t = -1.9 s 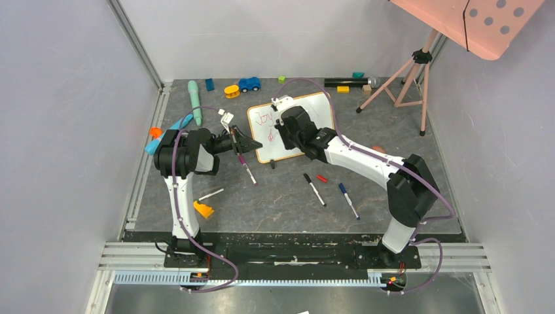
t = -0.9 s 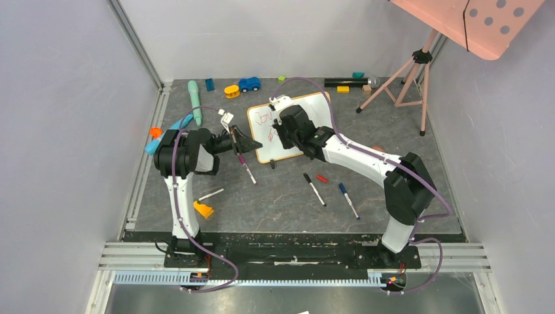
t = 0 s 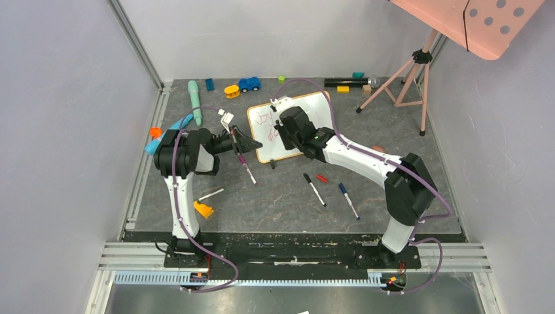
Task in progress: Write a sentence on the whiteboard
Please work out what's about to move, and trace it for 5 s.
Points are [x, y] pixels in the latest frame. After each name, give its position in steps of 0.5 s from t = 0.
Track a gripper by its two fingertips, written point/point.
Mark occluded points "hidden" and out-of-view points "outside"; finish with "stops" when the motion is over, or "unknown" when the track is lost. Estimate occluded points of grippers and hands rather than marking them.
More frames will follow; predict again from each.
red marker: [276, 128] [277, 122] [279, 129] [283, 125] [287, 126] [291, 127] [294, 128] [287, 126] [282, 125] stops
robot's right gripper: [286, 136]/[287, 136] [287, 131]/[288, 130] [288, 139]/[289, 138] [288, 135]/[289, 135] [299, 142]/[300, 141] [301, 136]/[302, 136] [301, 134]/[302, 133] [299, 133]/[300, 132] [290, 133]/[291, 132] stops

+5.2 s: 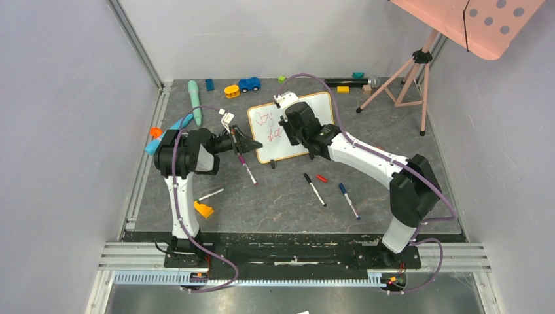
red marker: [281, 123] [279, 123] [279, 126] [279, 127] [283, 124] [287, 120] [289, 120] [290, 124] [291, 128] [291, 126] [290, 121]

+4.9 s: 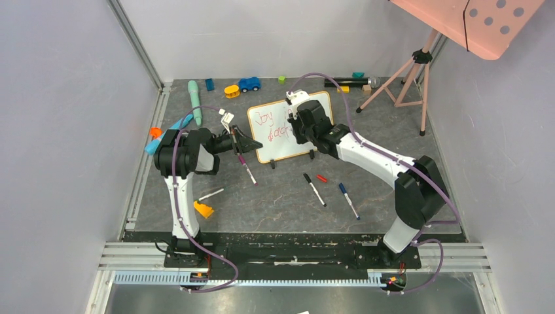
red marker: [290, 121] [293, 124] [296, 127] [299, 123] [301, 122] [299, 123] [296, 119] stops

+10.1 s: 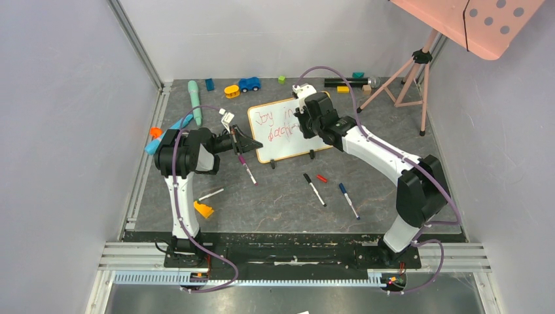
red marker: [297, 114] [297, 117] [298, 119] [300, 119] [301, 116] [302, 117] [302, 118] [303, 120] [305, 119] [307, 118] [310, 118]

